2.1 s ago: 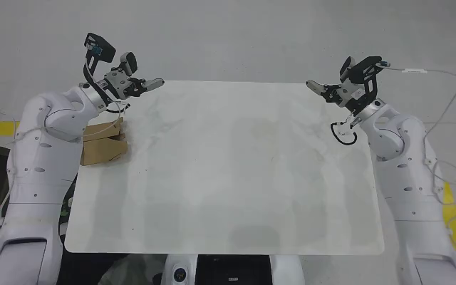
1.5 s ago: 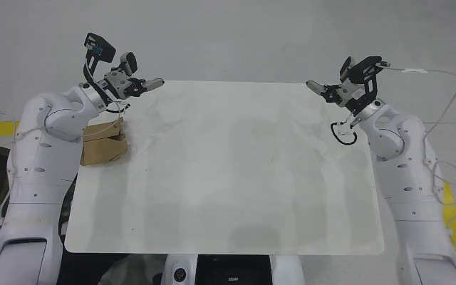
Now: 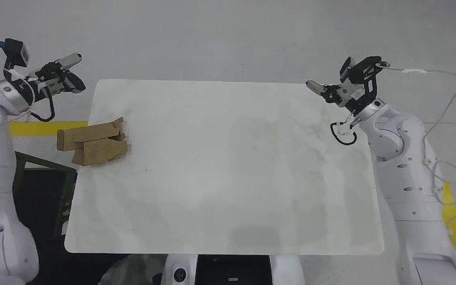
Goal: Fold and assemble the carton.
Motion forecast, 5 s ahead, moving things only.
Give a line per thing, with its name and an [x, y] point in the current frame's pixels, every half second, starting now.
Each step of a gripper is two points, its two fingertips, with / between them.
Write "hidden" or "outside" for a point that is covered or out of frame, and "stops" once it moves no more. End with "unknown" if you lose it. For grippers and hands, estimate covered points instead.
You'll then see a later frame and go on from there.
brown cardboard carton: [96, 142] [96, 142] [96, 142] [96, 142] [97, 139] [98, 131] [101, 114] [123, 97] [167, 87] [197, 94] [215, 125]
robot's left gripper: [81, 81]/[78, 55] [56, 95]/[64, 72] [37, 119]/[58, 97] [44, 142]/[70, 120] [56, 152]/[79, 130] [70, 136]/[70, 136] [66, 107]/[66, 107] [80, 80]/[81, 80] [138, 67]/[138, 67] [181, 69]/[181, 69] [198, 104]/[198, 104]

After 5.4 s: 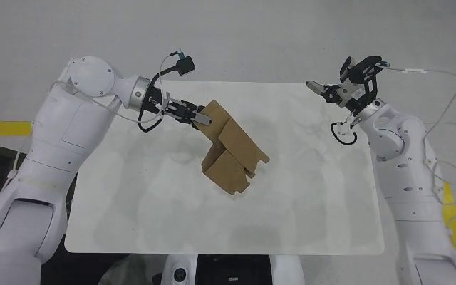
brown cardboard carton: [230, 150] [229, 152] [228, 154] [230, 159] [233, 166] [237, 172] [238, 174] [237, 173] [238, 144] [242, 112] [242, 104]
robot's left gripper: [211, 123]/[211, 123] [214, 130]/[214, 130] [214, 130]/[214, 130] [215, 139]/[215, 139] [222, 144]/[222, 144] [220, 143]/[220, 143] [219, 146]/[219, 146] [220, 140]/[223, 145] [210, 120]/[212, 132] [212, 122]/[213, 138] [214, 124]/[216, 142]
robot's right gripper: [306, 85]/[342, 61] [306, 85]/[342, 60] [304, 89]/[334, 67] [279, 120]/[287, 92] [250, 147]/[250, 121] [244, 163]/[239, 139] [235, 166]/[233, 157] [233, 164]/[233, 164] [241, 134]/[241, 134] [255, 93]/[255, 93] [249, 92]/[249, 92]

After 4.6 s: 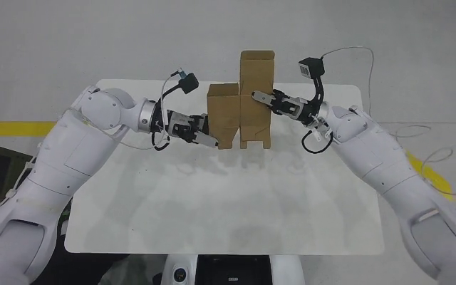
brown cardboard carton: [243, 105] [242, 104] [241, 103] [240, 103] [243, 133] [246, 163] [248, 157] [250, 152] [251, 131] [239, 113] [239, 102]
robot's left gripper: [213, 126]/[216, 144] [214, 125]/[217, 142] [222, 133]/[222, 136] [220, 134]/[220, 135] [217, 173]/[217, 173] [218, 181]/[218, 181] [218, 183]/[218, 183] [219, 173]/[221, 175] [205, 126]/[203, 129] [208, 119]/[208, 123] [207, 121]/[204, 123]
robot's right gripper: [253, 93]/[252, 93] [249, 93]/[248, 92] [250, 90]/[250, 90] [257, 96]/[254, 90] [267, 127]/[266, 113] [268, 149]/[265, 139] [263, 155]/[261, 152] [264, 144]/[264, 144] [270, 121]/[270, 121] [254, 106]/[254, 106] [255, 97]/[255, 97]

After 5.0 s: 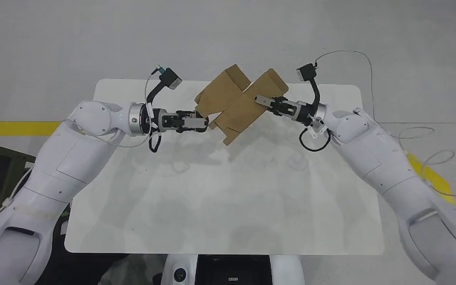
brown cardboard carton: [239, 102] [237, 103] [234, 105] [232, 105] [232, 105] [231, 105] [222, 117] [220, 133] [224, 142] [227, 145] [229, 145]
robot's left gripper: [207, 121]/[204, 123] [203, 118]/[201, 120] [198, 113]/[194, 109] [198, 113]/[194, 107] [201, 113]/[200, 109] [199, 110]/[199, 110] [201, 116]/[201, 115] [204, 131]/[204, 131] [211, 139]/[211, 139] [213, 142]/[213, 142] [213, 143]/[213, 143]
robot's right gripper: [255, 97]/[255, 97] [253, 99]/[253, 99] [249, 100]/[249, 100] [248, 101]/[248, 100] [247, 100]/[247, 100] [246, 100]/[246, 100] [262, 105]/[264, 101] [266, 121]/[262, 111] [245, 137]/[242, 130] [241, 136]/[240, 129] [235, 137]/[235, 132]

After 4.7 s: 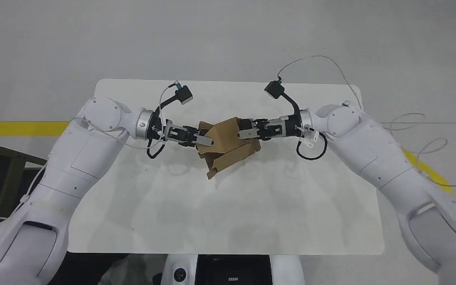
brown cardboard carton: [227, 146] [230, 145] [233, 145] [235, 144] [240, 138] [238, 135] [236, 131] [237, 133] [237, 134] [238, 137] [235, 144]
robot's left gripper: [213, 143]/[213, 143] [213, 143]/[213, 143] [213, 144]/[213, 144] [213, 145]/[213, 145] [210, 140]/[212, 142] [210, 139]/[205, 137] [214, 139]/[205, 137] [215, 137]/[206, 135] [212, 137]/[204, 133] [209, 134]/[201, 128] [209, 135]/[202, 129]
robot's right gripper: [239, 135]/[240, 129] [234, 136]/[233, 133] [235, 136]/[235, 134] [231, 139]/[231, 138] [233, 134]/[233, 134] [233, 130]/[233, 130] [227, 127]/[227, 127] [221, 127]/[221, 127] [231, 124]/[231, 124] [230, 135]/[230, 135] [225, 147]/[225, 147]

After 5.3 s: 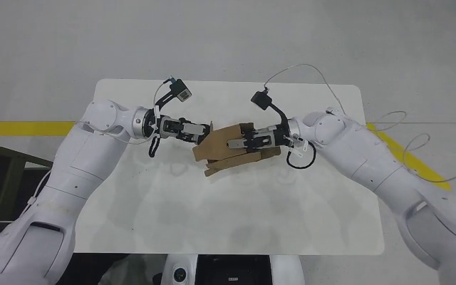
brown cardboard carton: [234, 148] [239, 133] [238, 118] [232, 112] [225, 110] [222, 109] [222, 110] [238, 111] [251, 117] [251, 126] [242, 131]
robot's left gripper: [211, 137]/[203, 130] [212, 139]/[205, 133] [214, 141]/[207, 136] [214, 142]/[206, 136] [215, 144]/[208, 137] [213, 140]/[205, 134] [213, 140]/[205, 133] [208, 135]/[200, 129] [200, 129]/[199, 128] [193, 127]/[202, 133] [197, 128]/[208, 136]
robot's right gripper: [227, 144]/[227, 144] [234, 129]/[234, 129] [233, 113]/[233, 113] [228, 109]/[228, 109] [221, 111]/[220, 111] [217, 116]/[217, 116] [218, 115]/[217, 115] [235, 111]/[235, 111] [249, 116]/[249, 116] [251, 128]/[251, 128] [242, 132]/[241, 132]

